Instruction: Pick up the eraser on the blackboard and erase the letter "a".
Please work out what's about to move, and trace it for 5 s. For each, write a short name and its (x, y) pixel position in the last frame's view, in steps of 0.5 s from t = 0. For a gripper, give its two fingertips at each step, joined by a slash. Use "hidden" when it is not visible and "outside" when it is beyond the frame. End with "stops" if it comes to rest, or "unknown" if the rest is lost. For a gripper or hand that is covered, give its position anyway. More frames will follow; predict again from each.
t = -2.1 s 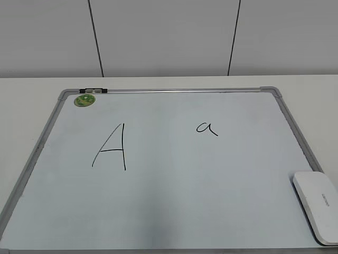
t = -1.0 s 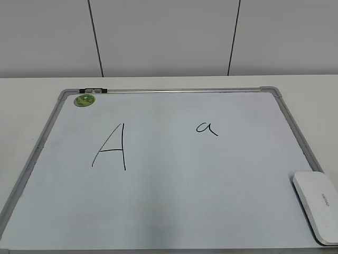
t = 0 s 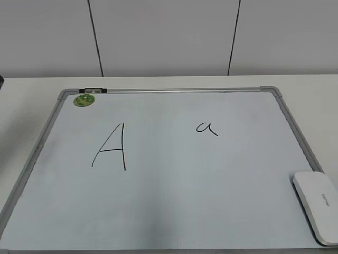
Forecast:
robot's left gripper: outside/(4, 99) (14, 105)/(27, 105) (24, 132)/(37, 132) (32, 139)/(44, 140) (35, 140)/(47, 140) (42, 141)/(43, 141) stops
robot's right gripper: outside outside outside outside outside outside outside outside outside (320, 192)/outside (310, 202)/outside

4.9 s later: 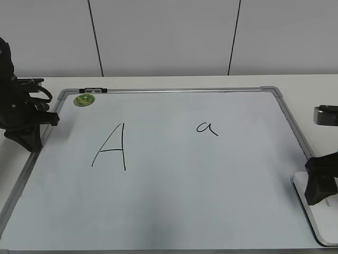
white board eraser: (323, 207) (323, 207) (323, 207) (322, 204) (321, 196) (293, 147) (258, 128) (238, 124) (228, 125) (209, 128) (181, 129)
robot's right gripper: (311, 201)/outside (305, 206)/outside (305, 210)/(336, 209) (306, 210)/(336, 209) (303, 206)/(333, 207) (280, 150)/(309, 150) (237, 127)/(261, 126) (222, 123)/(243, 123) (215, 125)/(235, 126) (193, 130)/(213, 131) (159, 138)/(181, 137)

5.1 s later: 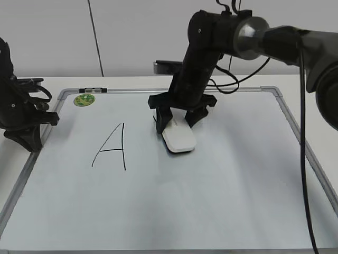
white board eraser: (175, 130) (212, 92) (249, 104) (286, 116) (293, 118) (295, 125) (295, 133) (292, 137) stops
robot's left gripper: (43, 141)/(45, 140) (43, 141)/(45, 141) (43, 141)/(45, 141) (43, 141)/(45, 141) (43, 141)/(45, 141) (43, 141)/(45, 141) (43, 141)/(45, 141) (43, 141)/(45, 141) (43, 141)/(45, 141) (31, 135)/(47, 135) (1, 110)/(31, 112)
robot's right gripper: (160, 127)/(181, 126) (198, 89)/(219, 85) (256, 106)/(281, 104) (275, 118)/(301, 118) (276, 118)/(302, 118) (274, 131)/(299, 131) (280, 132)/(305, 133) (277, 139)/(301, 139) (271, 138)/(301, 139) (272, 124)/(303, 125) (282, 95)/(313, 96)

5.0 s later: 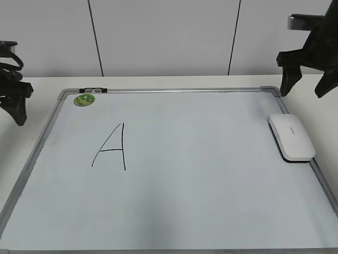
robot's left gripper: (1, 110)/(31, 112) outside outside outside stops
robot's right gripper: (282, 95)/(313, 96) (309, 97)/outside outside outside stops

